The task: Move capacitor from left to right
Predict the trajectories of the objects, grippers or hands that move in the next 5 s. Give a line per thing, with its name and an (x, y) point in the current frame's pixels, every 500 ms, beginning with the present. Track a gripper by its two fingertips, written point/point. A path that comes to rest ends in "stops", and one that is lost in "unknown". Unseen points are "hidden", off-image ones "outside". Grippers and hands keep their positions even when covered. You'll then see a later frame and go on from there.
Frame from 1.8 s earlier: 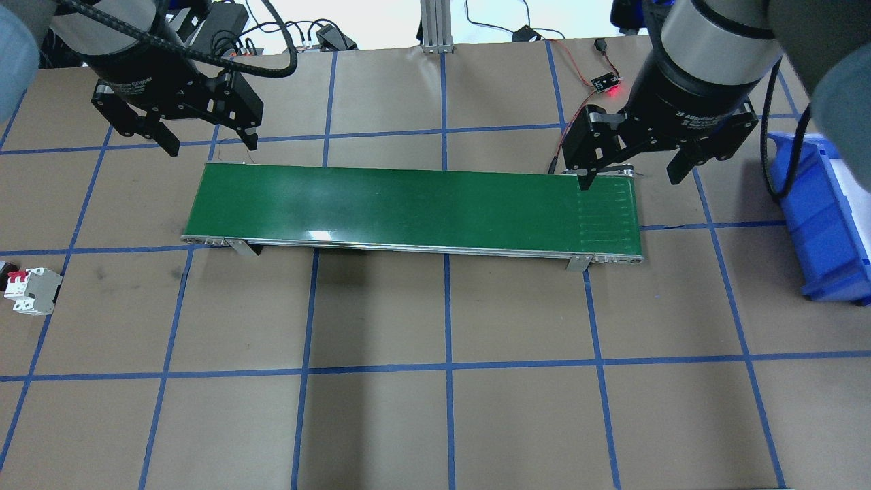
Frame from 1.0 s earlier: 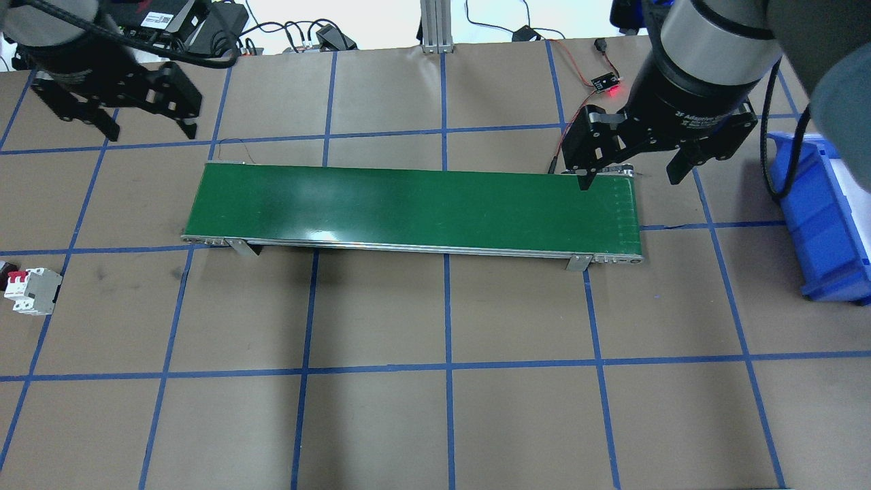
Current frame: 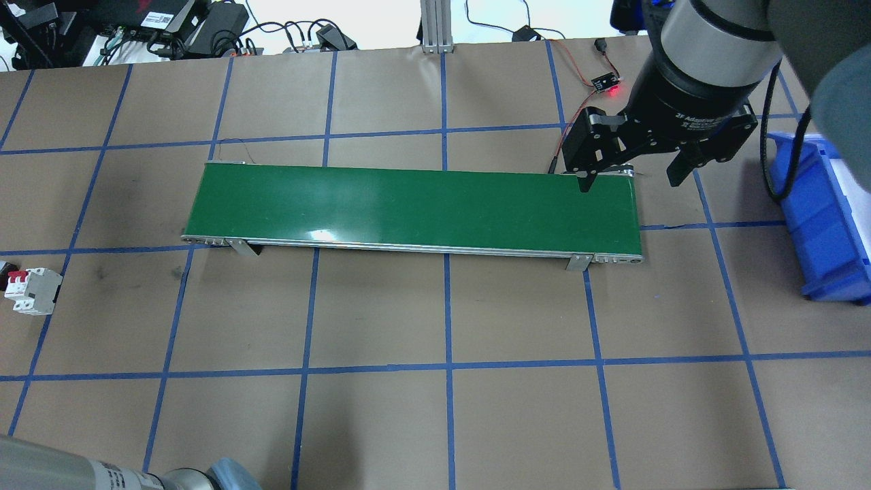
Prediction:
dark cylindrical capacitor: (4, 275) (4, 275) (4, 275) (4, 275) (4, 275) hidden hidden (23, 193) (99, 173) (164, 176) (212, 180)
robot's left gripper: outside outside outside outside/(9, 273) outside/(22, 283) outside/(0, 290) outside outside (94, 177)/(114, 177) (177, 178)/(195, 178) (202, 188)/(220, 189)

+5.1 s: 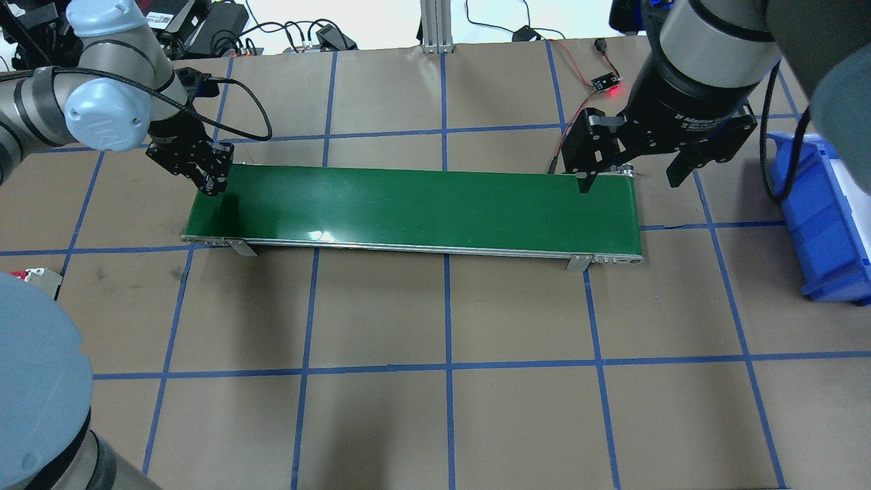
dark cylindrical capacitor: (214, 181) (229, 184) (249, 186) (272, 186) (295, 187) (318, 187) (341, 188) (363, 188) (385, 189) (407, 189) (431, 190)
robot's left gripper: (204, 189)/(222, 190) (212, 184)/(231, 184) (214, 171)/(257, 172) (203, 147)/(261, 150) (180, 119)/(250, 122) (176, 121)/(247, 125) (176, 145)/(248, 149) stops
robot's right gripper: (585, 184)/(667, 179) (586, 184)/(667, 179) (585, 184)/(666, 179) (566, 166)/(638, 162) (541, 178)/(599, 174) (536, 198)/(588, 194) (536, 191)/(585, 191) (539, 200)/(585, 204) stops

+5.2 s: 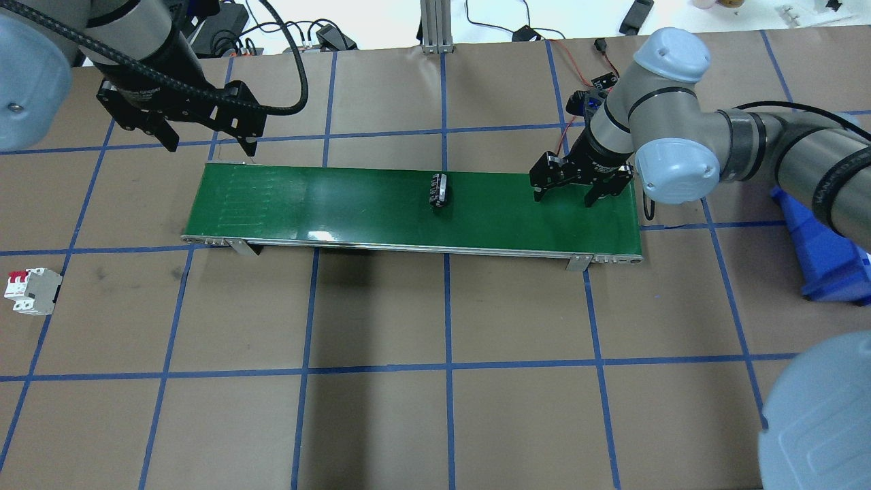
dark cylindrical capacitor: (440, 191) (464, 191) (489, 192) (514, 193) (544, 194) (608, 161) (758, 137) hidden (868, 211) (866, 215) (863, 222)
robot's right gripper: (537, 199)/(584, 204) (532, 200)/(579, 207) (518, 202)/(565, 210) (505, 199)/(551, 210) (528, 209)/(553, 212) (581, 180)/(601, 179) (738, 148)/(760, 141) outside outside (860, 164)/outside (800, 148)/(865, 130)

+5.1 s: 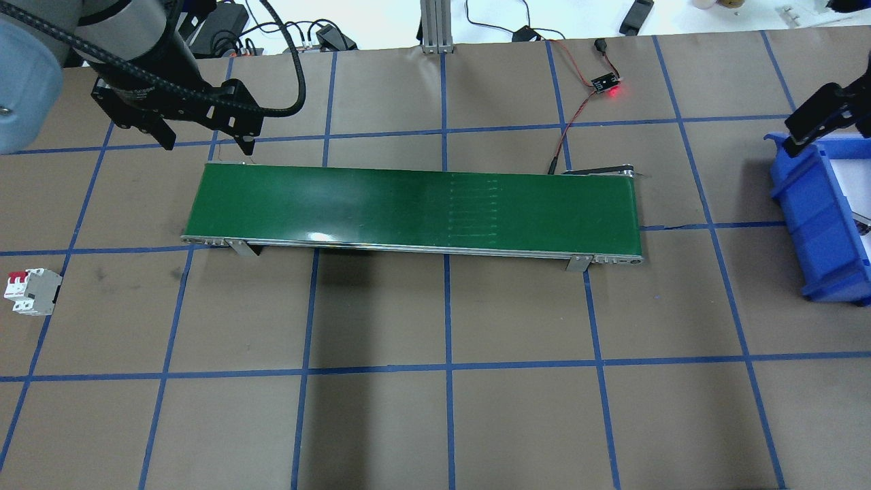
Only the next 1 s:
robot's right gripper: (789, 149)/(856, 132) (679, 158)/(757, 141) (629, 160)/(708, 143)

